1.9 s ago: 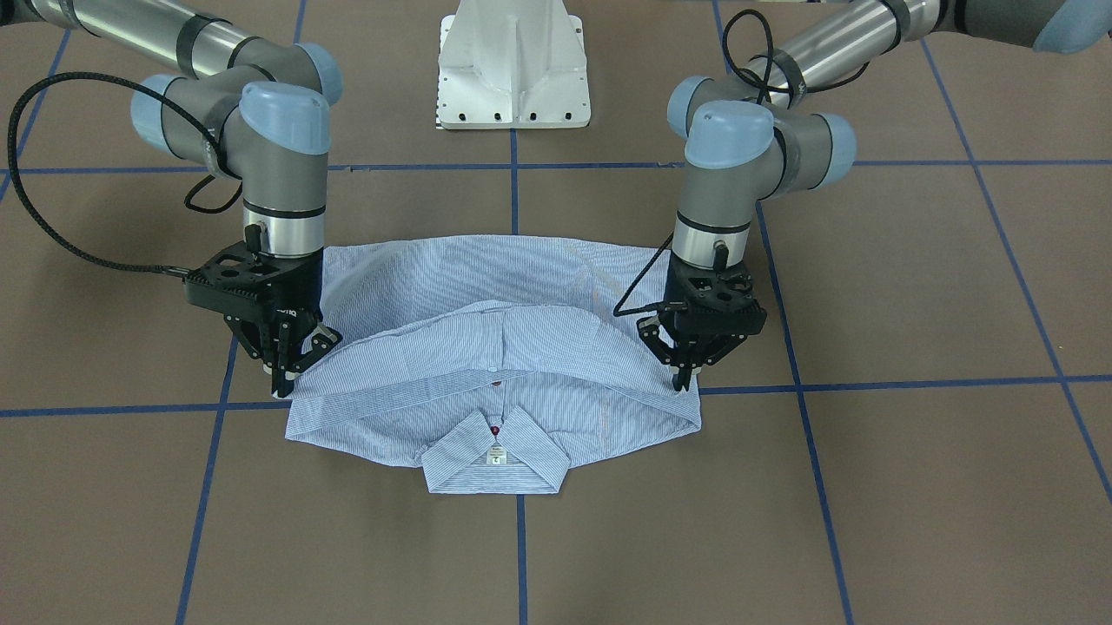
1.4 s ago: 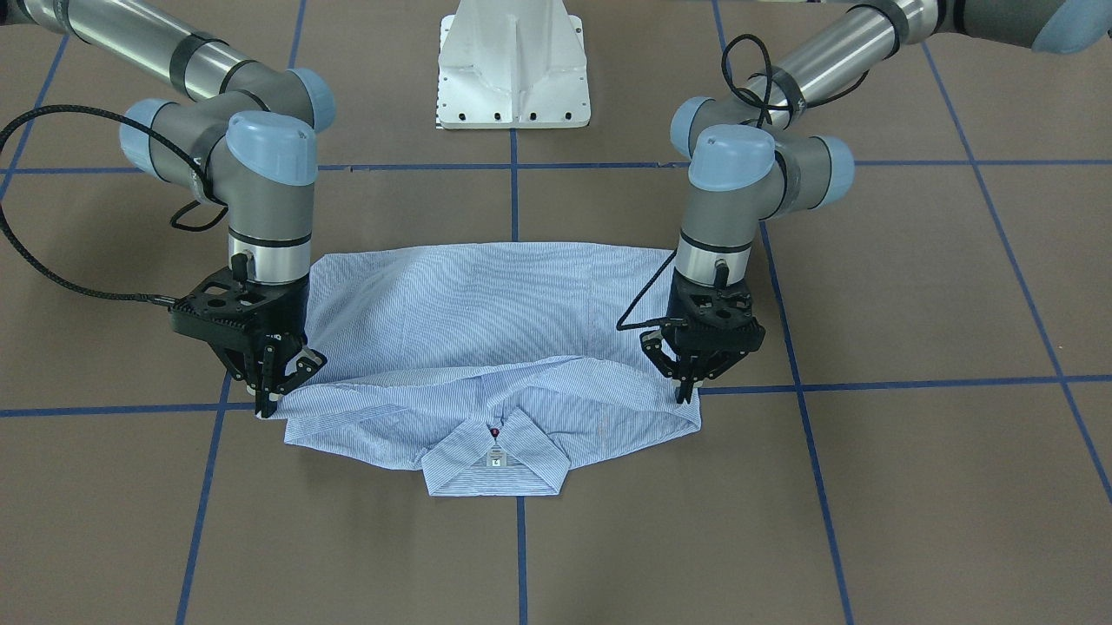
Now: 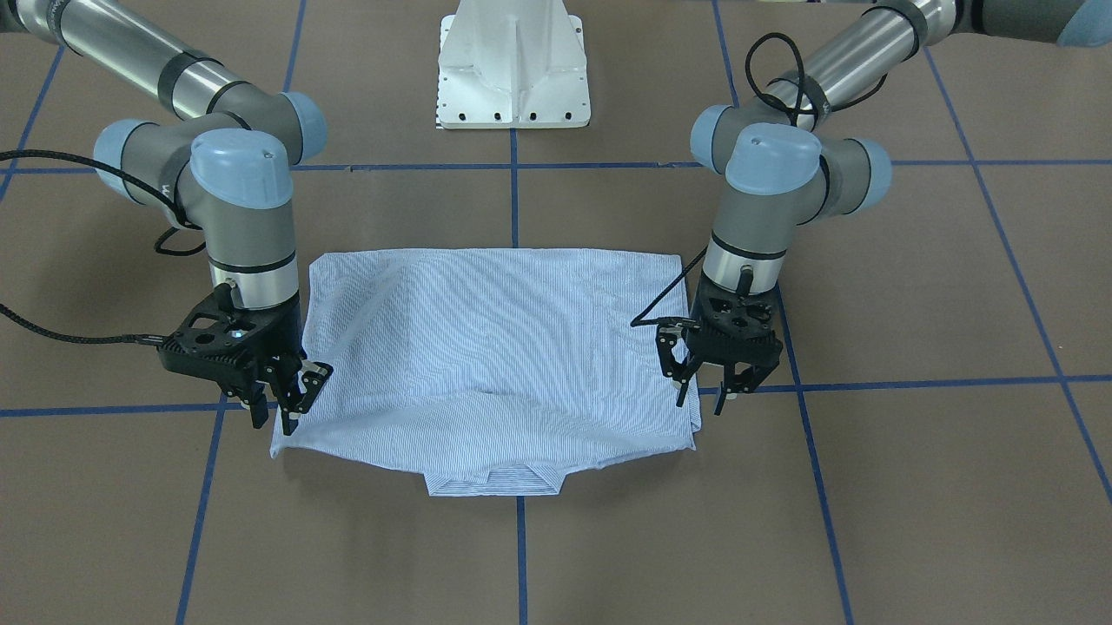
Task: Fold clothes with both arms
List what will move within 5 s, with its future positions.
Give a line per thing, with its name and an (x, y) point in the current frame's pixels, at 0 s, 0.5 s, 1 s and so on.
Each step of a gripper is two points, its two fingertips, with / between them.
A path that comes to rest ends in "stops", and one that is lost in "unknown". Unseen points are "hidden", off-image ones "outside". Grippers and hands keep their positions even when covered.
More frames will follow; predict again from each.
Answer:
light blue striped shirt: (495, 363) (496, 366) (497, 368) (497, 368) (497, 368) (497, 368) (497, 368) (500, 369) (530, 373) (560, 378) (617, 418)
robot's left gripper: (713, 410)/(684, 404) (757, 381)/(689, 353) (712, 300)/(652, 276) (674, 269)/(619, 254) (674, 274)/(626, 266) (685, 276)/(639, 270) (688, 275)/(644, 269) (669, 271)/(646, 268) (662, 271)/(661, 270) (751, 330)/(751, 330) (828, 474)/(827, 474)
robot's right gripper: (288, 430)/(265, 425) (300, 408)/(227, 398) (301, 400)/(227, 391) (302, 398)/(229, 389) (303, 397)/(229, 388) (303, 398)/(229, 389) (304, 397)/(231, 389) (308, 395)/(235, 387) (312, 393)/(239, 385) (324, 386)/(253, 378) (356, 362)/(287, 355)

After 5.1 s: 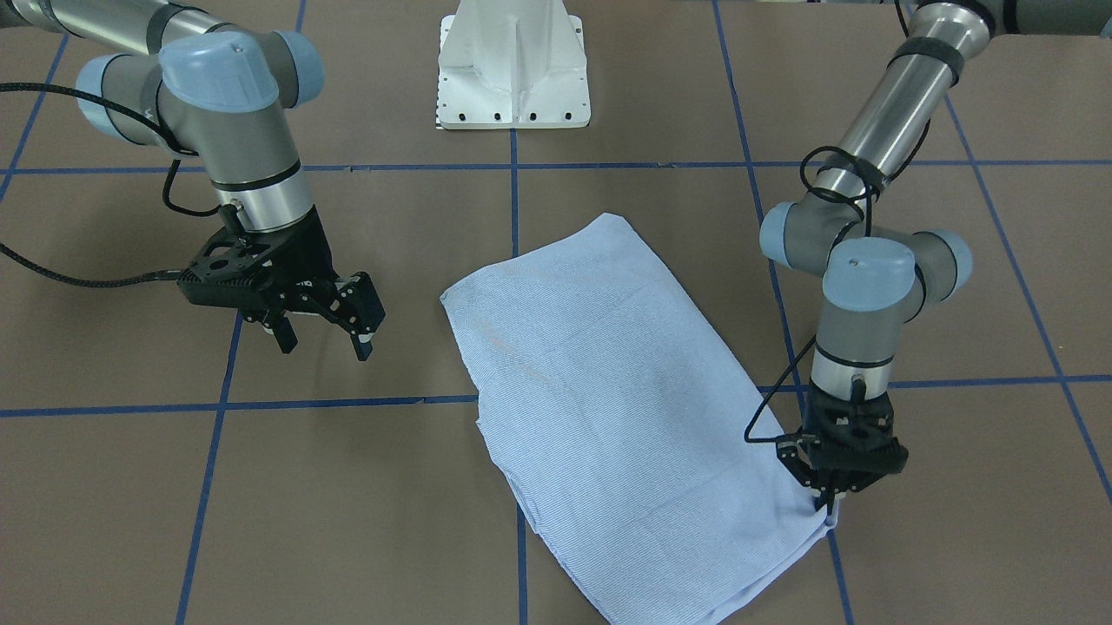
robot's left gripper: (825, 504)/(824, 504) (812, 558)/(803, 556) (849, 520)/(778, 500) (854, 504)/(778, 481) (852, 502)/(777, 480) (850, 501)/(775, 479) (852, 500)/(777, 478) (852, 500)/(777, 478) (853, 499)/(779, 478) (851, 496)/(777, 474) (818, 431)/(750, 407)
robot's right gripper: (363, 356)/(295, 350) (390, 331)/(322, 326) (456, 285)/(396, 273) (518, 290)/(468, 269) (532, 295)/(490, 271) (531, 294)/(494, 269) (532, 295)/(499, 273) (530, 297)/(499, 275) (524, 296)/(507, 285) (517, 292)/(516, 291) (520, 294)/(519, 293)

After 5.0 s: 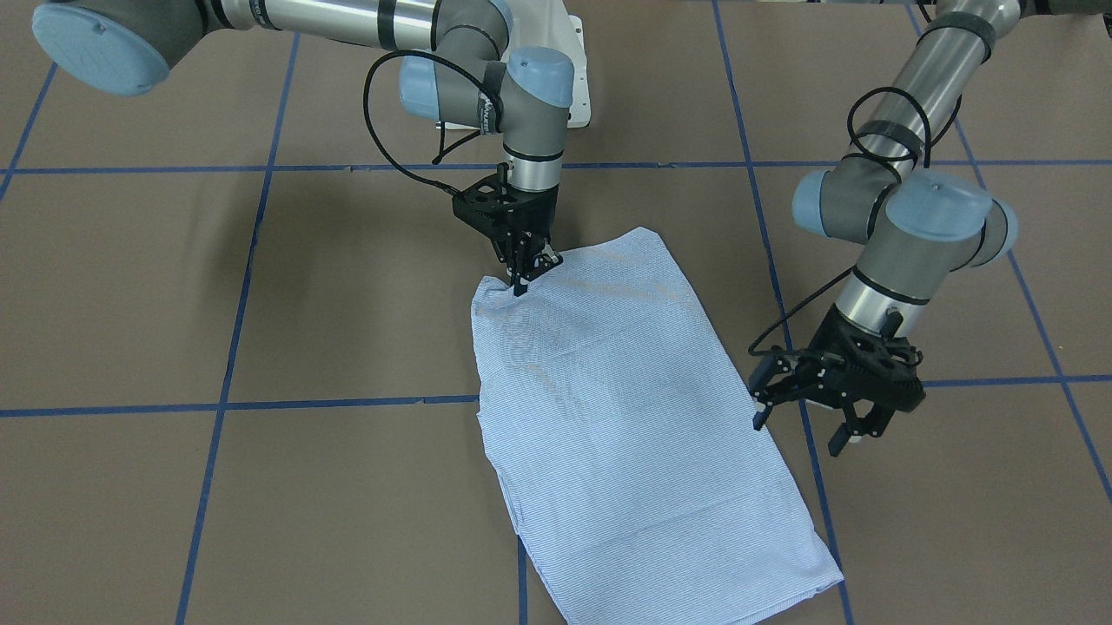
light blue striped shirt: (636, 437) (636, 437) (636, 437) (636, 437) (636, 437) (636, 437) (636, 437) (599, 397) (560, 352) (533, 316) (520, 290)
robot's left gripper: (823, 440)/(754, 416) (760, 302)/(706, 282) (709, 256)/(667, 248) (674, 253)/(636, 250) (666, 247)/(627, 247) (656, 244)/(615, 245) (650, 248)/(625, 248) (632, 245)/(631, 245) (595, 197)/(595, 197) (562, 131)/(561, 131) (563, 75)/(562, 75)
robot's right gripper: (520, 294)/(519, 293) (520, 294)/(519, 294) (519, 295)/(517, 294) (520, 294)/(519, 293) (520, 294)/(519, 293) (520, 294)/(519, 293) (521, 294)/(520, 293) (513, 291)/(512, 291) (459, 229)/(458, 228) (442, 116)/(441, 115) (424, 72)/(423, 71)

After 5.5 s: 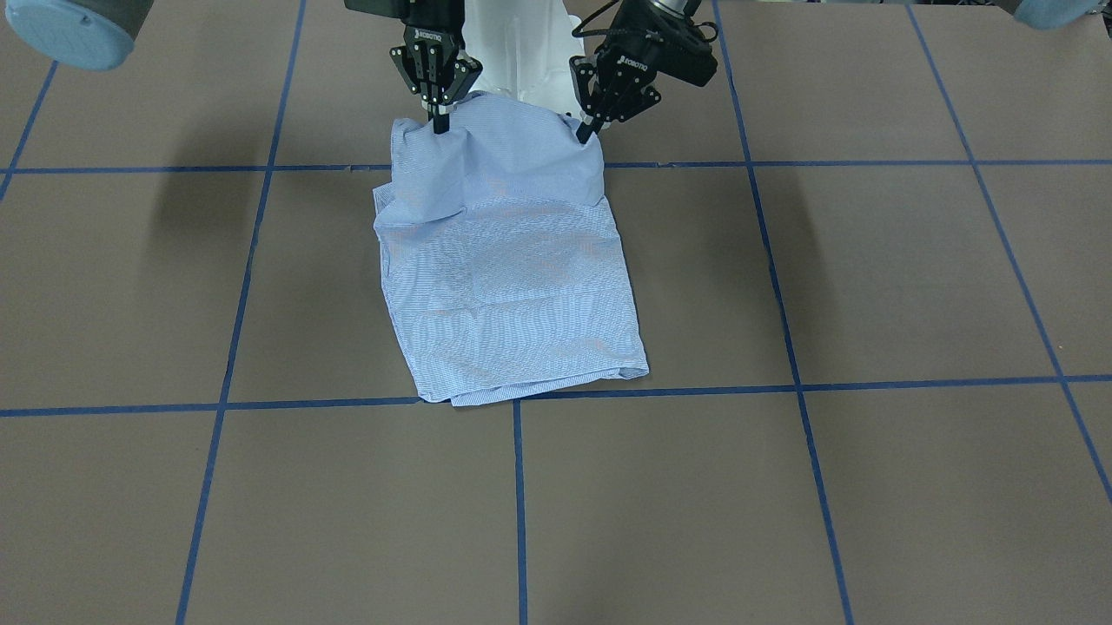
light blue striped shirt: (507, 262) (517, 300) (518, 313) (518, 321) (520, 327) stops
robot's left gripper: (582, 139)/(582, 139) (620, 248)/(619, 248) (619, 333)/(618, 333) (624, 364)/(623, 364) (631, 375)/(629, 375) (678, 380)/(625, 370) (736, 381)/(668, 359) (743, 382)/(674, 359) (744, 380)/(675, 356) (773, 342)/(706, 314) (888, 289)/(812, 259)
robot's right gripper: (440, 133)/(439, 133) (452, 233)/(450, 232) (470, 300)/(468, 300) (479, 348)/(477, 347) (478, 365)/(469, 361) (505, 366)/(455, 348) (537, 349)/(476, 333) (517, 396)/(457, 378) (489, 461)/(422, 437) (441, 449)/(364, 429) (176, 368)/(74, 365)

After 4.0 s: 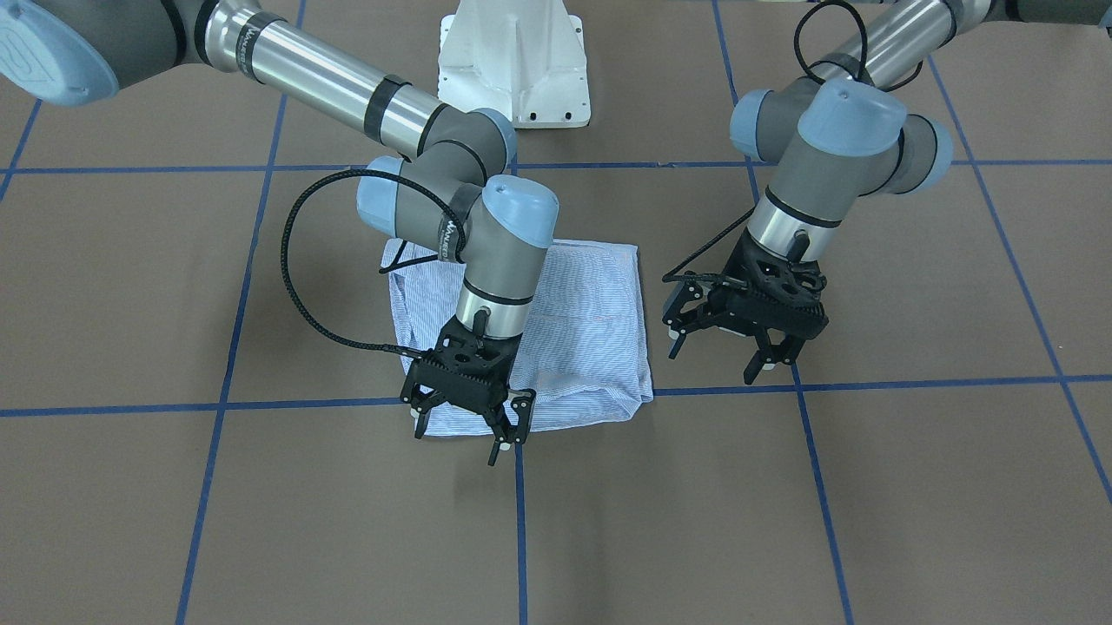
robot's left gripper: (744, 380)/(675, 356) (773, 342)/(706, 314) (888, 289)/(812, 259) (1095, 247)/(1004, 217) outside/(1092, 181) outside outside outside outside stops
robot's right gripper: (489, 461)/(422, 437) (441, 449)/(364, 429) (176, 368)/(74, 365) outside outside outside stops

